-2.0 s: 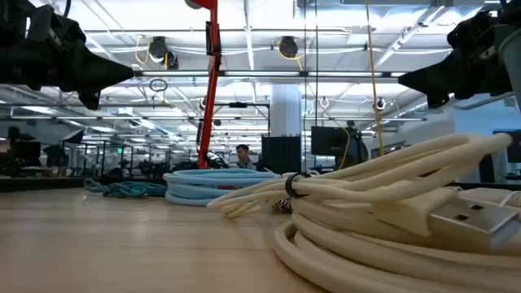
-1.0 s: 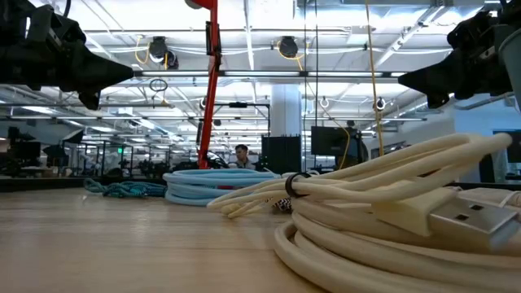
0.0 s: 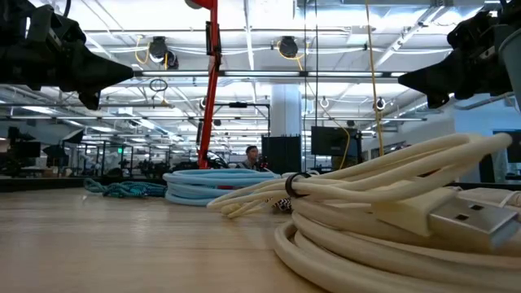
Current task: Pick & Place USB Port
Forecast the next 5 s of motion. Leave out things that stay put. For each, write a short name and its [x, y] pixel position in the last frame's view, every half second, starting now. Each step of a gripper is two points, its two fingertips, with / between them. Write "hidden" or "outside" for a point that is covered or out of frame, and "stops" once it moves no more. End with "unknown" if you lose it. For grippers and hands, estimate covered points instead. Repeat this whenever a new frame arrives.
robot's left gripper: [134, 73]/[133, 71] [134, 73]/[133, 71] [134, 73]/[133, 71] [135, 52]/[134, 50] [119, 9]/[118, 6] [131, 15]/[130, 12] [153, 19]/[153, 17] [164, 25]/[164, 23] [165, 27]/[165, 24] stops
robot's right gripper: [399, 106]/[399, 106] [398, 102]/[398, 102] [397, 85]/[397, 85] [417, 12]/[417, 12] [410, 33]/[410, 33] [381, 40]/[380, 43] [322, 76]/[324, 84] [302, 99]/[300, 104] [288, 102]/[279, 101] [270, 48]/[248, 46] [268, 119]/[270, 109]

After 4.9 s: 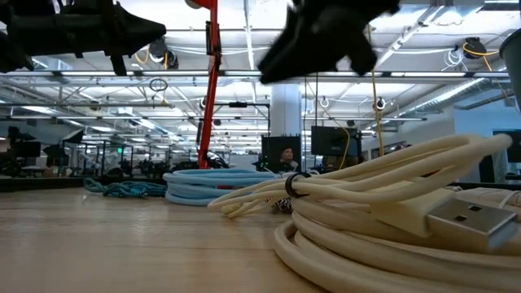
robot's left gripper: [165, 30]/[165, 28] [165, 30]/[166, 28] [166, 33]/[166, 30] [165, 30]/[165, 28] [165, 29]/[165, 27] [166, 32]/[166, 30] [166, 33]/[166, 31] [166, 34]/[166, 32] [166, 34]/[166, 32] [166, 34]/[166, 32] [167, 41]/[168, 39]
robot's right gripper: [263, 99]/[263, 88] [292, 160]/[298, 152] [332, 147]/[340, 143] [372, 135]/[366, 138] [372, 159]/[367, 158] [386, 168]/[385, 165] [399, 171]/[408, 173] [394, 190]/[404, 192] [380, 193]/[386, 195] [375, 188]/[376, 189] [329, 98]/[330, 100]

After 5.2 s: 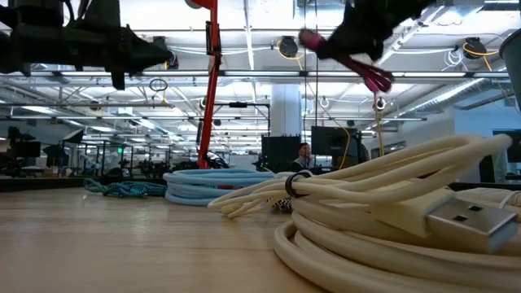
pink bundled cable: [347, 61] [303, 34] [307, 23] [309, 19] [309, 18] [311, 15] [306, 36] [243, 91] [129, 47] hidden hidden
robot's left gripper: [171, 57]/[171, 56] [176, 54]/[175, 51] [279, 56]/[280, 44] [298, 45]/[300, 37] [304, 18]/[306, 8] [308, 8]/[310, 2] [308, 25]/[308, 23] [253, 96]/[254, 95] [88, 43]/[87, 40] outside outside
robot's right gripper: [314, 59]/[315, 60] [276, 29]/[276, 30] [277, 15]/[277, 17] [279, 5]/[280, 7] [279, 5]/[280, 7] [279, 5]/[280, 6] [279, 0]/[281, 5] outside/[304, 2] outside/[314, 0] [304, 7]/[313, 8] [305, 9]/[314, 10]

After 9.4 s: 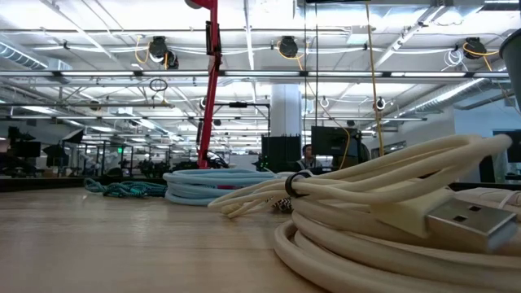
robot's left gripper: outside outside outside outside outside outside [155, 48]/[155, 48] [177, 97]/[177, 97] [166, 171]/[166, 173] [173, 171]/[171, 174] [167, 180]/[164, 182]
robot's right gripper: [305, 10]/[314, 11] [305, 10]/[314, 11] [305, 10]/[314, 11] [305, 10]/[314, 11] [305, 10]/[314, 11] [306, 12]/[314, 13] [312, 3]/[319, 5] outside stops

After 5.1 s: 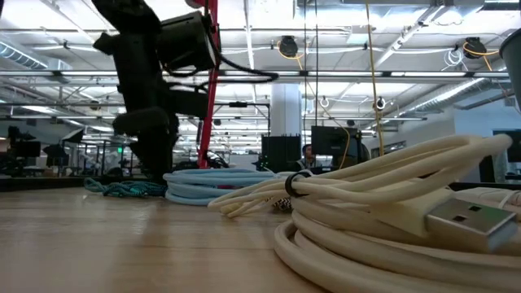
dark teal coiled cable: [156, 189] [108, 156] [60, 123] [11, 90] hidden hidden hidden hidden hidden hidden hidden
teal and black braided cable: [119, 188] [106, 189] [94, 190] [81, 191] stops
robot's left gripper: [166, 188]/[163, 191] [149, 190]/[149, 190] [99, 120]/[98, 120] outside outside outside outside outside outside outside outside
robot's right gripper: outside outside outside outside [327, 0]/[334, 3] outside/[333, 2] outside/[333, 2] stops

